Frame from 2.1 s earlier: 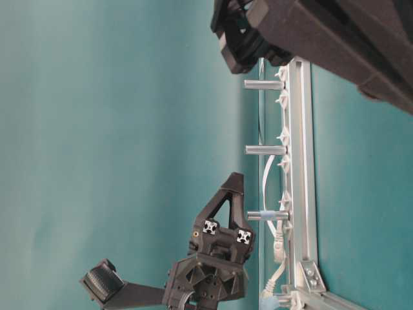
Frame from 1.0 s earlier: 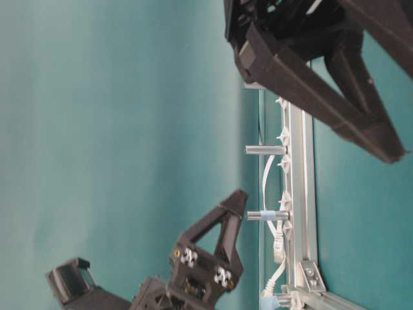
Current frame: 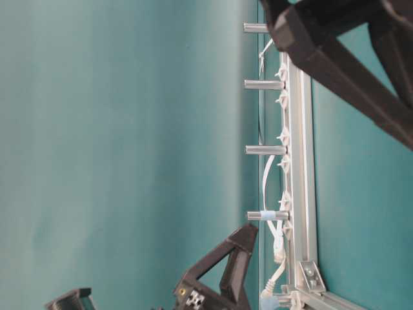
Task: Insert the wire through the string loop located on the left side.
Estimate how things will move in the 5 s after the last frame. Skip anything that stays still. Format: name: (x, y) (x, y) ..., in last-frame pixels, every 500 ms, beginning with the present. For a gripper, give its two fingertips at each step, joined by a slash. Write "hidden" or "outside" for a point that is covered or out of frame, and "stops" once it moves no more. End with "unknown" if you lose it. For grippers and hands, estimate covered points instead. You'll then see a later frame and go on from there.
black USB cable: hidden hidden hidden hidden hidden hidden hidden (394, 152) (388, 145) (381, 135) (382, 126)
left gripper: (256, 227)/(250, 223) (246, 258)/(238, 255) (251, 271)/(239, 266) (251, 271)/(239, 266) (258, 275)/(245, 269) (265, 279)/(251, 273) (268, 281)/(255, 274) stops
right gripper: (412, 142)/(412, 155) outside outside outside outside outside outside (407, 154)/(395, 158) (403, 149)/(390, 154) (397, 140)/(383, 149) (396, 131)/(383, 141)

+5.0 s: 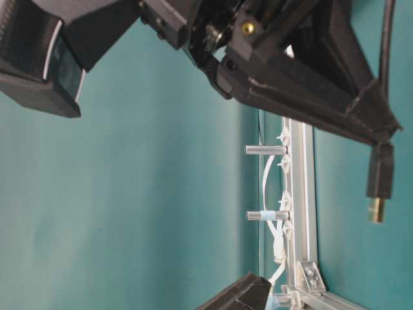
black USB cable: (382, 126) (374, 129) (380, 131) (386, 132) (390, 133) (408, 184) (398, 200) (400, 199) (406, 214) (408, 216) (409, 216)
right gripper: (396, 130)/(383, 140) (387, 149)/(374, 158) (393, 150)/(381, 159) (400, 151)/(388, 160) (405, 153)/(392, 162) (412, 208)/(408, 214) (409, 261)/(397, 267) (410, 295)/(398, 299) (412, 308)/(404, 308) (412, 309)/(408, 309) (412, 309)/(409, 309)

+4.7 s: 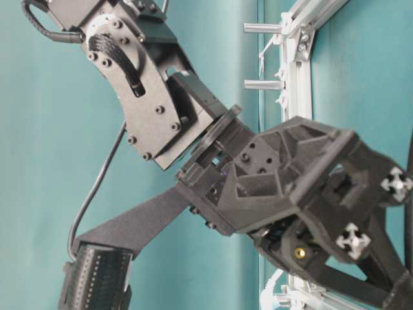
black USB cable: (409, 216) (408, 216) (409, 218) (409, 219) (410, 221) (410, 222) (404, 205) (401, 189) (408, 235) (410, 265) (410, 268)
right gripper: (412, 309)/(410, 309) (412, 309)/(408, 309) (412, 309)/(409, 309) (412, 309)/(410, 309) (412, 309)/(412, 309) (412, 309)/(411, 309) (412, 309)/(406, 309) (412, 309)/(405, 309) (412, 309)/(411, 306) (412, 309)/(412, 302) (412, 309)/(412, 302)

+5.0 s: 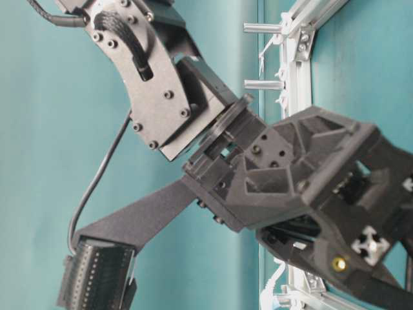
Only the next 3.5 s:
right gripper: (412, 309)/(412, 302) (412, 309)/(412, 301) (412, 309)/(412, 300) (412, 309)/(412, 300) (412, 309)/(412, 302) (412, 309)/(411, 305) (391, 304)/(383, 298) (332, 287)/(311, 276)

